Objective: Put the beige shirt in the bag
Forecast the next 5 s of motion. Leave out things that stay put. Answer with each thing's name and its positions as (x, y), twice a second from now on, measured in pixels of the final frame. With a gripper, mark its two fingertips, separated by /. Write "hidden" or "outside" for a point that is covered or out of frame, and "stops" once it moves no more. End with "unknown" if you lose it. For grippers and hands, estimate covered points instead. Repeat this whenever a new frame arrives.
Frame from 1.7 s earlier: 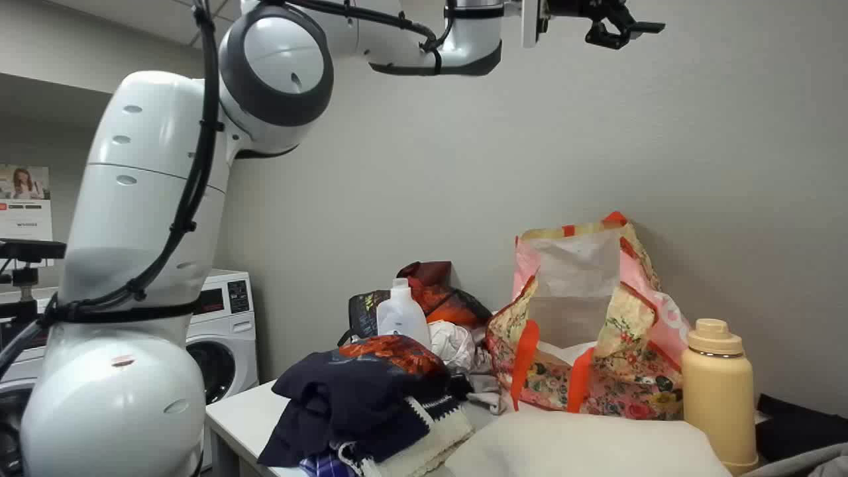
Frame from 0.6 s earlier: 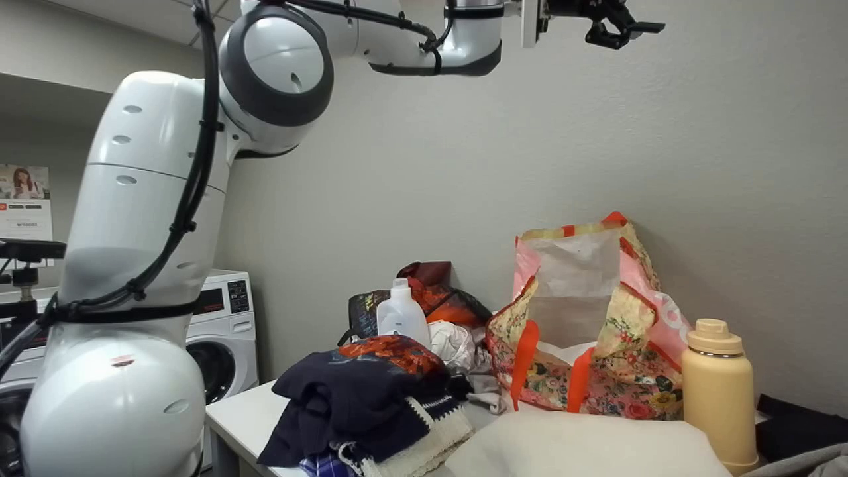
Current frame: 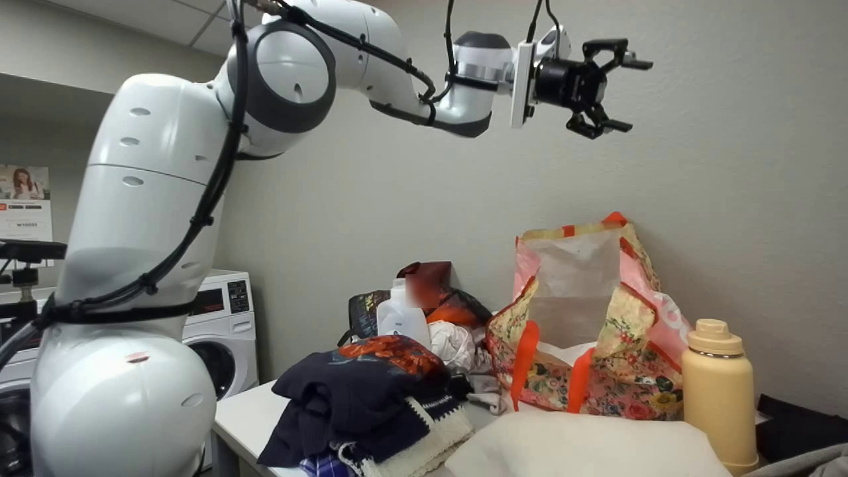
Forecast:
beige shirt: (587, 454) (587, 454) (587, 454) (587, 454) (587, 454) (587, 454) (587, 454) (589, 454) (591, 453) (584, 431) (562, 337)
gripper: (651, 73)/(631, 129) (620, 172)/(597, 219) (564, 249)/(536, 285) (560, 254)/(531, 290) (542, 336)/(510, 364) (518, 402)/(488, 419) (521, 447)/(495, 461) outside outside (520, 404)/(515, 410) (510, 265)/(508, 274)

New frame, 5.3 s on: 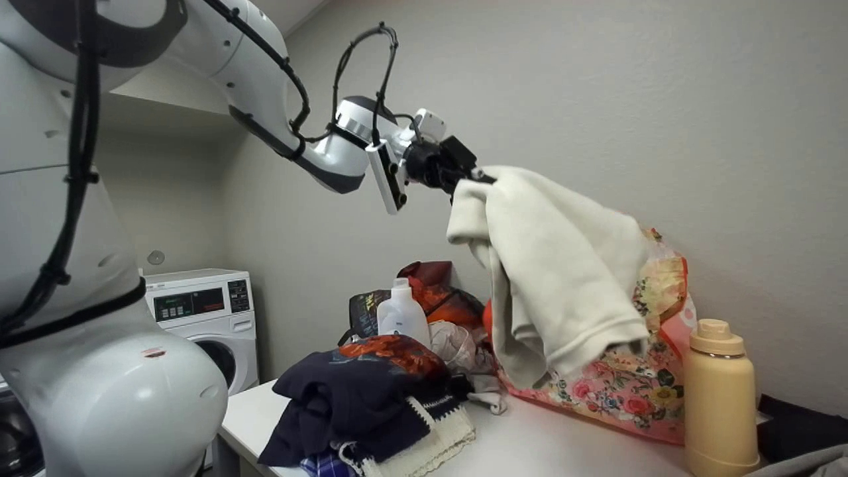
beige shirt: (554, 268) (562, 180) (572, 144) (579, 181) (577, 213) (577, 235) (582, 252) (581, 255) (555, 237) (540, 233) (555, 244)
gripper: (494, 182)/(495, 194) (491, 72)/(495, 84) (515, 83)/(519, 93) (533, 125)/(536, 134) (535, 157)/(537, 165) (535, 181)/(536, 189) (549, 202)/(547, 209) (552, 206)/(548, 211) (530, 193)/(525, 196) (521, 186)/(515, 187) (558, 194)/(551, 197)

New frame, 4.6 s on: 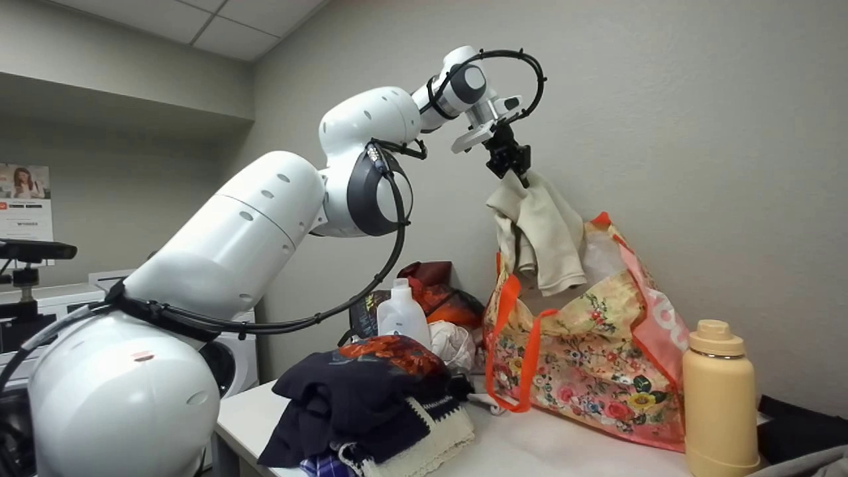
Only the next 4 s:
beige shirt: (538, 233) (560, 246) (581, 259) (562, 283) (570, 286) (580, 280) (579, 299) (574, 336) (572, 348)
gripper: (526, 187)/(520, 188) (565, 198)/(559, 201) (586, 213)/(579, 217) (558, 240)/(552, 243) (569, 245)/(563, 248) (584, 232)/(579, 236) (581, 243)/(572, 247) (584, 225)/(563, 236) (573, 187)/(552, 209)

